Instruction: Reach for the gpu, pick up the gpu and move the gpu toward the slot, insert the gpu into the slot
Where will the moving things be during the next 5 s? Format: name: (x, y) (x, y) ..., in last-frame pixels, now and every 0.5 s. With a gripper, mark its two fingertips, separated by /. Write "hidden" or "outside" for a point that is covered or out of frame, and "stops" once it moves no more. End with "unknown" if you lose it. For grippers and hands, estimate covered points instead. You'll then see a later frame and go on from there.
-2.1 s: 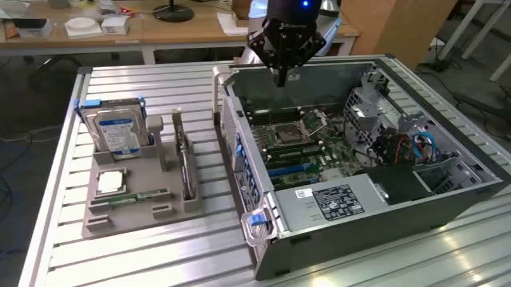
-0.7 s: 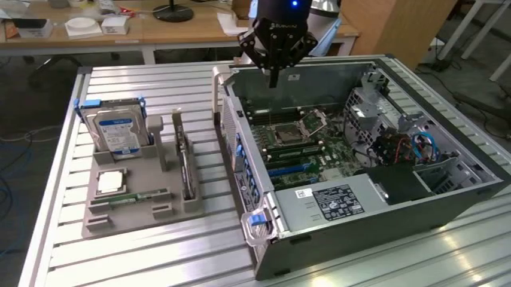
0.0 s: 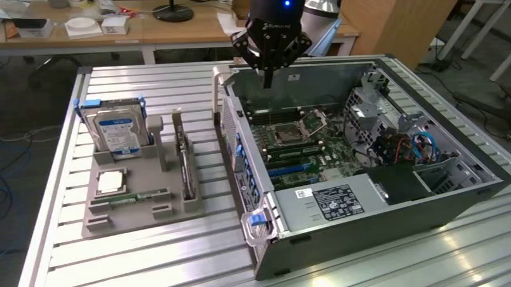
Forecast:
gripper: (264, 87)/(264, 87) (261, 87)/(260, 87) (256, 88)/(256, 88) (252, 88)/(252, 88) (247, 89)/(247, 89) (242, 89)/(242, 89) (238, 90)/(238, 90) (233, 90)/(233, 90) (228, 91)/(228, 91) (223, 91)/(223, 91) (218, 92)/(218, 92)

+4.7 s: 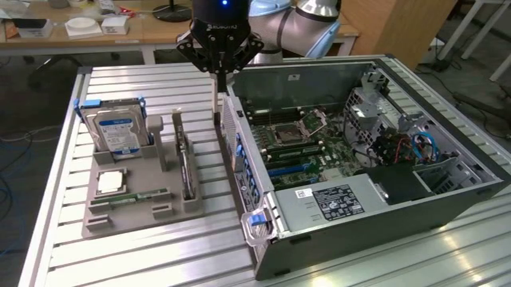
gripper: (221, 91)/(221, 91) (216, 92)/(216, 92) (211, 92)/(211, 92) (206, 93)/(206, 93) (201, 94)/(200, 94) (195, 94)/(195, 94) (189, 95)/(189, 95) (183, 96)/(183, 96) (177, 96)/(177, 96) (172, 97)/(171, 97) (170, 97)/(170, 97)

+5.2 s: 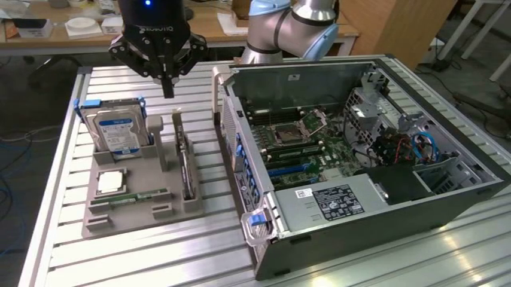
gripper: (170, 97)/(170, 97) (170, 97)/(170, 97) (170, 97)/(169, 97) (176, 97)/(163, 98) (182, 96)/(157, 98) (182, 97)/(155, 100) (183, 101)/(155, 104) (183, 106)/(156, 109) (184, 110)/(157, 114) (184, 115)/(158, 118) (185, 118)/(159, 122)

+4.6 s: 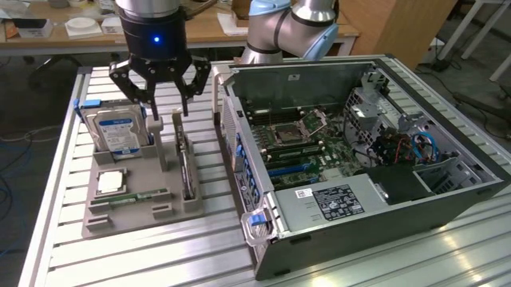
gripper: (184, 115)/(158, 119) (185, 119)/(159, 123) (185, 123)/(160, 127) (186, 126)/(161, 130) (187, 130)/(162, 134) (188, 134)/(163, 138) (188, 139)/(164, 143) (189, 143)/(165, 147) (190, 145)/(166, 148) (190, 147)/(166, 151) (191, 150)/(167, 154)

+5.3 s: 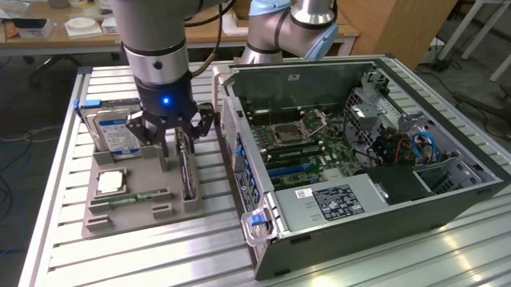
gripper: (192, 152)/(168, 156) (192, 154)/(169, 158) (193, 157)/(169, 161) (193, 160)/(170, 164) (193, 162)/(170, 166) (194, 164)/(171, 167) stops

